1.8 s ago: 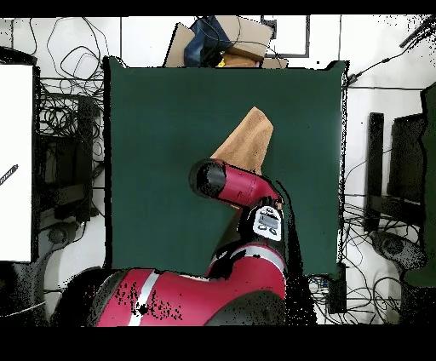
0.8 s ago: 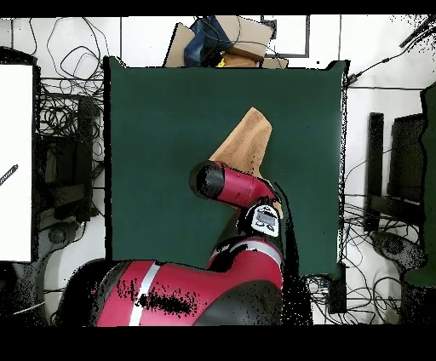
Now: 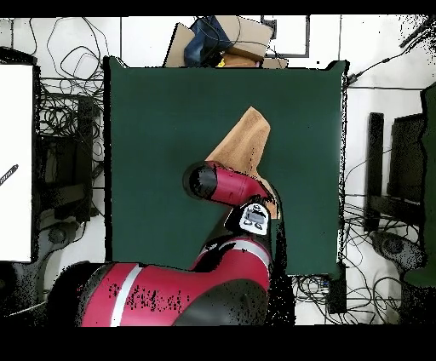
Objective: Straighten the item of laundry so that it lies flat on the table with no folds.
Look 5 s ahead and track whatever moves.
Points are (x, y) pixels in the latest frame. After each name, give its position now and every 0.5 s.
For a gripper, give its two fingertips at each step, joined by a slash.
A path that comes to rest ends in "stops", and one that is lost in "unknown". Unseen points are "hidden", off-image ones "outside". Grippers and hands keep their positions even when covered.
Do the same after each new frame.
tan towel: (241, 169) (239, 169) (235, 169) (232, 169) (227, 168) (219, 168) (214, 167) (214, 167) (211, 167) (203, 165) (196, 163)
gripper: (222, 170)/(222, 170) (219, 170)/(219, 170) (213, 169)/(213, 169) (209, 169)/(209, 169) (202, 168)/(202, 168) (190, 166)/(190, 166) (185, 165)/(185, 165) (185, 165)/(185, 165) (182, 164)/(182, 164) (172, 160)/(172, 160) (162, 157)/(162, 157)

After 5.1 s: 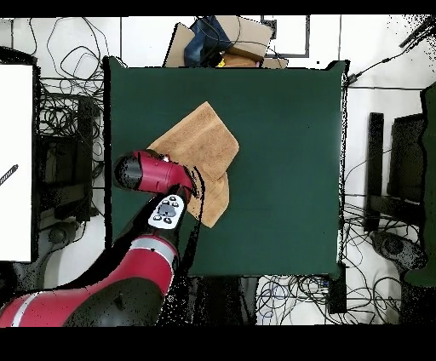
tan towel: (194, 163) (195, 163) (196, 162) (194, 162) (190, 162) (188, 161) (187, 161) (187, 161) (184, 161) stops
gripper: (162, 157)/(162, 157) (163, 156)/(163, 156) (164, 156)/(164, 156) (163, 156)/(163, 156) (157, 157)/(157, 157) (154, 156)/(154, 156) (154, 156)/(154, 156) (154, 156)/(154, 156) (151, 155)/(151, 155) (146, 153)/(146, 153) (146, 153)/(146, 153)

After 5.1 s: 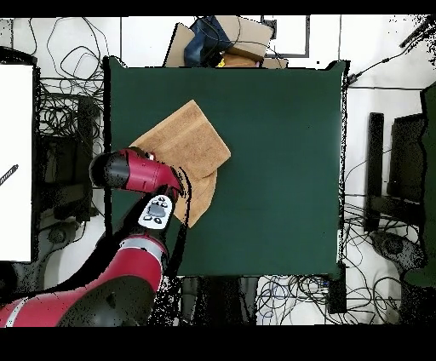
gripper: (147, 153)/(147, 153) (147, 153)/(147, 153) (147, 153)/(147, 153) (146, 153)/(148, 154) (146, 153)/(152, 154) (146, 154)/(152, 155) (147, 158)/(155, 159) (147, 158)/(157, 159) (152, 158)/(154, 159) stops

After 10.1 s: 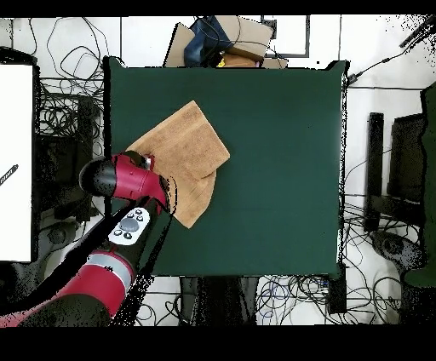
gripper: (148, 155)/(148, 155) (144, 153)/(144, 153) (143, 152)/(143, 152) (144, 152)/(144, 152) (145, 152)/(146, 152) (138, 150)/(150, 153) (138, 150)/(150, 153) (140, 158)/(152, 161) (141, 166)/(155, 169) (160, 156)/(173, 161) (182, 157)/(191, 161)

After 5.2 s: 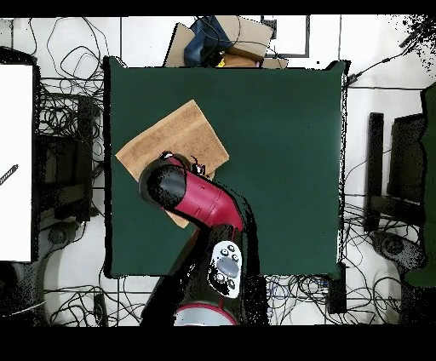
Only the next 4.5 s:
gripper: (186, 160)/(187, 160) (190, 164)/(190, 164) (205, 171)/(205, 171) (209, 174)/(209, 174) (209, 168)/(209, 168) (207, 166)/(207, 166) (208, 158)/(208, 158) (214, 159)/(214, 159) (215, 165)/(215, 165) (215, 166)/(215, 166)

